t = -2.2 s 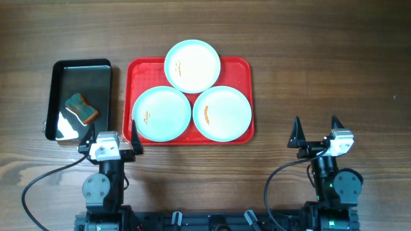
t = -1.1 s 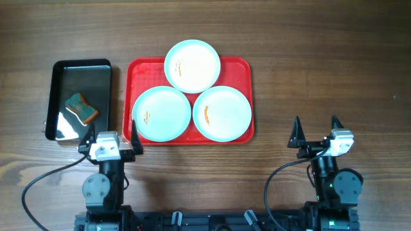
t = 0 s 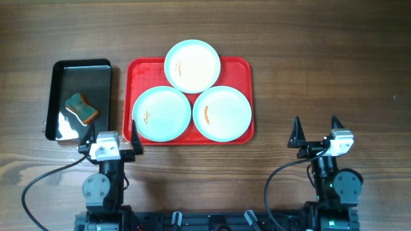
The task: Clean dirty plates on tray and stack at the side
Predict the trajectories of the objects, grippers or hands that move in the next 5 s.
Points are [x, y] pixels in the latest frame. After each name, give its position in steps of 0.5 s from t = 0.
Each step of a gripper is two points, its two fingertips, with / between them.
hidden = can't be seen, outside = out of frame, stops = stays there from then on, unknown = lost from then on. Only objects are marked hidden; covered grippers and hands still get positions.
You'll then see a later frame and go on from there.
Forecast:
robot's left gripper: [96, 124]/[132, 122] [96, 124]/[132, 122] [96, 124]/[132, 122] [96, 124]/[132, 122] [96, 124]/[132, 122] [120, 118]/[153, 126] [136, 117]/[166, 128] [92, 80]/[125, 71] [64, 114]/[89, 96] [70, 121]/[91, 106] [80, 118]/[83, 116]

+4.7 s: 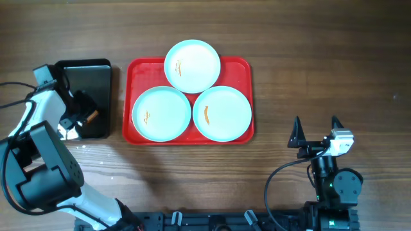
green and orange sponge: [82, 108] [81, 112] [81, 113] [82, 110] [81, 111] [80, 109] [78, 104] [65, 89] [35, 51] [35, 36] [63, 48]
robot's left gripper: [73, 122]/[90, 110] [78, 118]/[83, 115] [66, 113]/[86, 101] [76, 106]/[77, 106] [70, 125]/[96, 111] [74, 117]/[90, 108] [80, 109]/[81, 108] [57, 76]/[57, 76] [72, 99]/[72, 99] [60, 64]/[60, 64] [61, 46]/[61, 46]

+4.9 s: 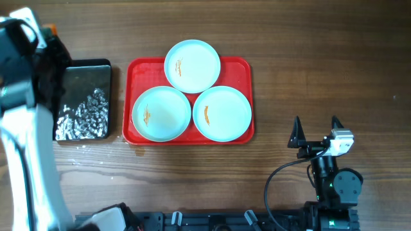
green and orange sponge: [50, 38] [117, 89] [166, 113] [163, 114] [161, 116] [158, 117] [156, 118] stops
robot's left gripper: [60, 44]/[60, 44] [125, 90]/[125, 90] [167, 113]/[167, 113] [160, 117]/[160, 117] [158, 118]/[158, 118] [157, 118]/[158, 118] [153, 118]/[154, 118] stops
robot's right gripper: [297, 117]/[332, 116] [297, 117]/[332, 116] [297, 117]/[332, 116] [295, 115]/[326, 112] [290, 106]/[297, 108] [229, 78]/[246, 75] [186, 100]/[198, 97] [183, 100]/[192, 98] [179, 106]/[186, 104] [181, 108]/[185, 106] [182, 107]/[184, 107]

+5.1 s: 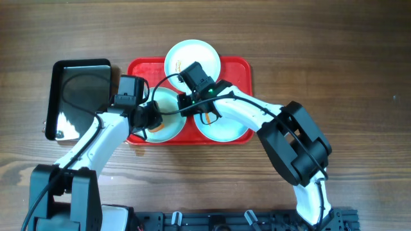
green and orange sponge: [155, 118] [163, 115] [162, 116] [160, 117] [153, 117] [154, 108] [167, 105] [145, 112] [135, 116] [134, 120] [141, 121]
light blue plate: [159, 114] [159, 114] [159, 114] [159, 114] [159, 115] [159, 114] [161, 110] [157, 115] [162, 112] [184, 85] [175, 81]
robot's left gripper: [153, 119]/[153, 119] [155, 117]/[169, 114] [157, 115]/[164, 113] [159, 117]/[159, 116] [138, 118]/[138, 118] [150, 100]/[150, 100] [161, 105]/[161, 105] [132, 113]/[132, 113] [129, 107]/[129, 107] [132, 115]/[132, 115] [139, 117]/[139, 117]
robot's right gripper: [183, 107]/[183, 107] [184, 107]/[184, 107] [184, 106]/[184, 106] [184, 106]/[184, 106] [184, 106]/[184, 106] [184, 107]/[184, 107] [186, 104]/[186, 104] [183, 107]/[183, 107] [188, 102]/[189, 102] [210, 73]/[211, 73] [197, 73]/[198, 73]

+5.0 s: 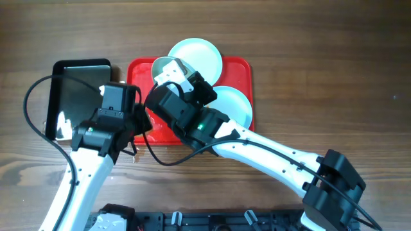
light blue plate: [175, 81] [177, 79] [218, 74] [258, 68] [298, 63] [296, 68] [293, 74] stops
light blue plate: [195, 65] [195, 65] [195, 65] [195, 65] [195, 65] [195, 65] [195, 65] [193, 65] [178, 75] [163, 88] [154, 98]
robot's right gripper: [197, 73]/[198, 73] [200, 74]/[200, 74] [195, 79]/[195, 79] [235, 61]/[235, 61] [324, 78]/[324, 78] [294, 69]/[302, 77] [218, 46]/[247, 42] [216, 62]/[226, 61] [201, 72]/[201, 72] [181, 87]/[188, 86] [180, 95]/[182, 94]

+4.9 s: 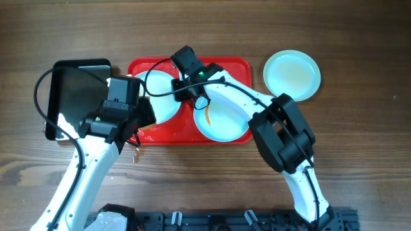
green and orange sponge: [146, 116] [150, 114] [156, 112] [153, 113] [145, 110] [151, 108] [138, 120] [145, 114] [150, 116] stops
light blue plate: [153, 97] [156, 105] [158, 110] [157, 111] [155, 113] [156, 114] [157, 108] [173, 73] [187, 62] [226, 53] [271, 49]
robot's left gripper: [143, 111]/[143, 111] [144, 105]/[144, 105] [157, 110]/[157, 110] [150, 112]/[150, 112] [131, 109]/[131, 109] [149, 106]/[149, 106] [117, 122]/[117, 122] [144, 112]/[144, 112] [147, 114]/[147, 114] stops
robot's right gripper: [178, 93]/[181, 92] [183, 100]/[183, 100] [182, 102]/[182, 102] [182, 102]/[182, 102] [180, 105]/[181, 105] [182, 105]/[182, 105] [181, 104]/[181, 104] [206, 56]/[206, 56] [201, 47]/[201, 47] [211, 55]/[211, 55] [320, 54]/[320, 54]

